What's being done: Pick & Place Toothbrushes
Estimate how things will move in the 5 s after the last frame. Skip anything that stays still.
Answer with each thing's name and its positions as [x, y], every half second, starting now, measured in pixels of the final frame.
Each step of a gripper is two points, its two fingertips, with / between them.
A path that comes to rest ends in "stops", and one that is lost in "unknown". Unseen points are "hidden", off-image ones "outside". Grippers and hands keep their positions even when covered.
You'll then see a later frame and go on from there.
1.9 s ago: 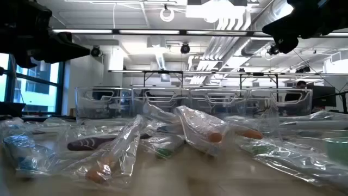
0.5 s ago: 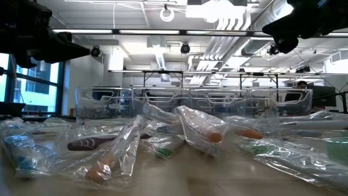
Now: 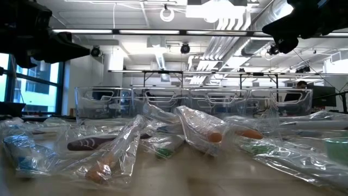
robot's right gripper: [263, 30]/[263, 30] [262, 30]/[262, 30] [262, 26]/[262, 26] [263, 22]/[263, 22] [269, 16]/[269, 16] [270, 17]/[270, 17] [268, 17]/[268, 17] outside [245, 22]/[245, 22] [283, 63]/[284, 63] [311, 77]/[311, 77]

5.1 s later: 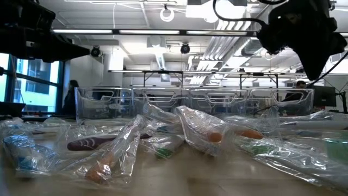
robot's right gripper: [313, 81]/[313, 81] [314, 106]/[315, 106] [320, 111]/[324, 110] outside [296, 66]/[298, 70] [297, 79]/[306, 83] [298, 99]/[311, 103] [306, 115]/[318, 118] [320, 139]/[332, 140] [331, 146]/[335, 145] [330, 119]/[330, 119]

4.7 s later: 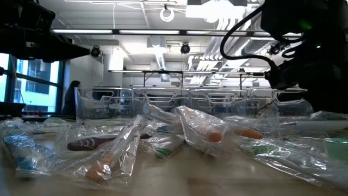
wrapped green and white toothbrush: hidden hidden hidden [253, 16] [250, 15] [246, 14] [242, 9] [230, 7] [214, 7] [204, 8] [201, 9]
robot's left gripper: [88, 57]/[88, 57] [88, 57]/[88, 57] [89, 53]/[89, 53] [90, 52]/[90, 52] [89, 53]/[89, 53] [92, 53]/[91, 54] [94, 44]/[91, 46] [93, 29]/[90, 30] [102, 24]/[99, 24] outside outside
robot's right gripper: [333, 142]/[333, 142] [320, 97]/[320, 97] [270, 36]/[270, 36] [250, 18]/[250, 19] [244, 16]/[244, 16] [242, 19]/[242, 19] [238, 11]/[238, 11] [236, 9]/[236, 9] [212, 11]/[212, 11] [195, 7]/[195, 7] [191, 10]/[191, 10]

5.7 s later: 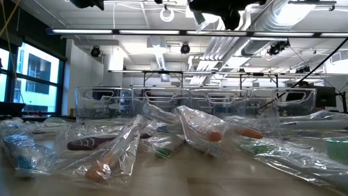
wrapped green and white toothbrush: [196, 11] [195, 12] [189, 13] [170, 21] [145, 39] [126, 62] [115, 97] [105, 113] [104, 115] [103, 116] [102, 118]
robot's left gripper: outside outside outside outside [152, 27]/[152, 27] [130, 62]/[131, 62] [128, 91]/[128, 91] [122, 105]/[122, 105] [122, 108]/[123, 108] [122, 108]/[125, 108] [136, 89]/[137, 88]
robot's right gripper: [191, 7]/[191, 7] [192, 9]/[192, 9] outside/[196, 3] outside outside outside stops

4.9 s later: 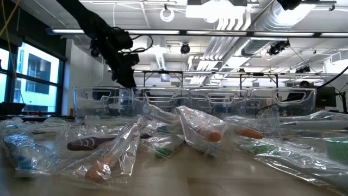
robot's left gripper: [133, 91]/[135, 90] [145, 79]/[145, 78] [145, 77]/[146, 76] [152, 49]/[152, 50] [113, 12]/[108, 12] [103, 1]/[96, 2] outside stops
robot's right gripper: outside outside outside outside outside outside [238, 14]/[238, 14] [246, 27]/[247, 27] [270, 62]/[270, 62] [274, 77]/[275, 78] [277, 92]/[284, 94]

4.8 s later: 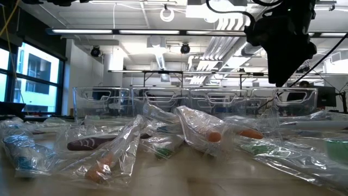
wrapped purple toothbrush: hidden hidden hidden hidden hidden hidden hidden hidden [250, 92] [242, 38] [256, 40]
robot's right gripper: [272, 84]/[279, 86] [283, 100]/[288, 102] [285, 111]/[290, 112] [281, 121]/[286, 123] [280, 127]/[285, 130] [285, 139]/[290, 140] [287, 137]/[287, 137] [287, 134]/[288, 135] [269, 95]/[269, 95] [253, 41]/[253, 42] [256, 36]/[256, 37]

